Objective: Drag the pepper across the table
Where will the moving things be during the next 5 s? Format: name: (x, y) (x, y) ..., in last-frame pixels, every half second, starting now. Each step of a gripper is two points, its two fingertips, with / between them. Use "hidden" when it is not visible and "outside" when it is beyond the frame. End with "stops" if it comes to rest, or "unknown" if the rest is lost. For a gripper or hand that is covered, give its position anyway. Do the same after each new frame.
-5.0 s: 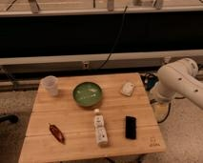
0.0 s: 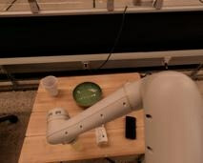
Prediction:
robot's right gripper: (80, 150)/(69, 129) (79, 151)/(67, 132) (79, 148)/(67, 130) (79, 145)/(66, 129) (77, 145)/(64, 129) (74, 144)/(61, 129) (72, 143)/(59, 127) (72, 141)/(58, 126) (72, 139)/(58, 124) (73, 137)/(58, 122) (72, 136)/(58, 122)

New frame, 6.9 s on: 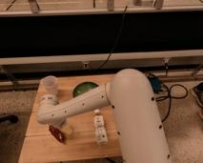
dark red pepper: (57, 134) (57, 134) (57, 134) (57, 134) (56, 134) (56, 134) (56, 138) (59, 135) (63, 131) (66, 129) (70, 127)
robot's right gripper: (69, 134)/(54, 121) (68, 134)/(54, 120) (67, 133)/(52, 121) (63, 135)/(43, 129) (63, 135)/(41, 134) (64, 135)/(45, 135) (57, 137)/(52, 137) (60, 133)/(58, 133) (64, 131)/(62, 131) (66, 129)/(65, 129) (70, 127)/(69, 127)

